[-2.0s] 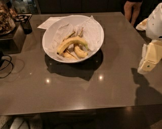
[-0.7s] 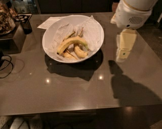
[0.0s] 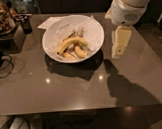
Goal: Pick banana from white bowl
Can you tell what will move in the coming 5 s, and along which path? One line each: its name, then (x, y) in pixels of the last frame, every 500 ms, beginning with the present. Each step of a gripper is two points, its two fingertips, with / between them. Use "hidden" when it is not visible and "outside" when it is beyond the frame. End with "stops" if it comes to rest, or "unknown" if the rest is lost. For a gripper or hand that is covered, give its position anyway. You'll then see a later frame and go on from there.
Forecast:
robot gripper: (115, 57)/(106, 17) (102, 53)/(89, 16) (89, 48)/(77, 19) (84, 44)/(73, 19) (79, 42)/(69, 21) (75, 42)/(67, 24) (73, 43)/(67, 31) (73, 47)/(68, 35) (74, 49)/(69, 38) (75, 50)/(71, 40) (77, 49)/(75, 42)

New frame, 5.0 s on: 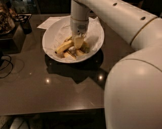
yellow banana with green stem: (73, 46) (73, 46) (71, 47) (71, 47) (71, 47) (69, 46) (68, 44) (63, 42) (59, 41) (58, 41) (59, 44)
robot gripper: (77, 49)/(75, 42) (77, 49)/(75, 42) (74, 49)/(72, 42) (74, 49)/(72, 42) (73, 50)/(72, 43) (72, 49)/(71, 42) (71, 47)/(69, 40) (66, 45)/(65, 38) (63, 43)/(62, 37) (62, 44)/(61, 37) (64, 47)/(63, 40)

